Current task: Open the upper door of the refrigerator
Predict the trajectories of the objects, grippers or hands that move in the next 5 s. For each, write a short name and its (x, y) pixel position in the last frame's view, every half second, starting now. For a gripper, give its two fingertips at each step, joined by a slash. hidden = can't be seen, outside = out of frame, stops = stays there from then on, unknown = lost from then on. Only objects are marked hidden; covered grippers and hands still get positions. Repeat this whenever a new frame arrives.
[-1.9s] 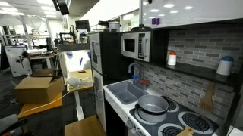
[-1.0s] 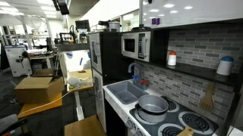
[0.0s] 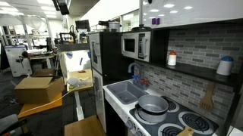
gripper: (66, 14)/(60, 11) (66, 14)/(60, 11) (67, 30)/(61, 23) (62, 36)/(55, 26) (59, 34)/(49, 24) (69, 48)/(66, 36) (79, 50)/(83, 41) (82, 46)/(92, 39) (75, 48)/(91, 44) (67, 41)/(84, 40) (65, 41)/(81, 39)

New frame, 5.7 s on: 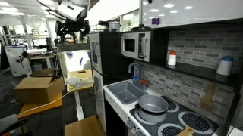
gripper: (65, 41)/(81, 39) (65, 41)/(81, 39) (65, 41)/(81, 39) (64, 46)/(81, 44) (69, 49)/(85, 46) (73, 49)/(88, 47) (76, 51)/(91, 49) (80, 53)/(93, 50) (83, 55)/(96, 51) (84, 54)/(97, 50) (84, 53)/(96, 49)

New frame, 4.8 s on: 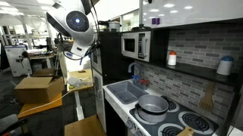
gray upper refrigerator door: (95, 52) (95, 52) (93, 52) (91, 52) (91, 53) (91, 53) (91, 53) (91, 53) (90, 53) stops
gripper: (84, 53)/(96, 49) (83, 53)/(96, 49) (77, 55)/(90, 53) (72, 57)/(86, 55) (71, 61)/(85, 59) (79, 58)/(93, 56) (81, 53)/(95, 50) (81, 53)/(95, 51) (80, 53)/(94, 51) (79, 52)/(92, 49) (74, 51)/(87, 48)

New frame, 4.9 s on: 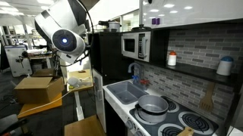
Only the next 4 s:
gray upper refrigerator door: (90, 53) (86, 53) (81, 53) (77, 53) (76, 53) (74, 53) stops
gripper: (76, 51)/(89, 48) (69, 52)/(82, 49) (62, 52)/(76, 49) (56, 50)/(69, 46) (52, 49)/(65, 45) (45, 49)/(59, 45) (45, 55)/(58, 48) (54, 54)/(63, 46) (64, 54)/(69, 47)

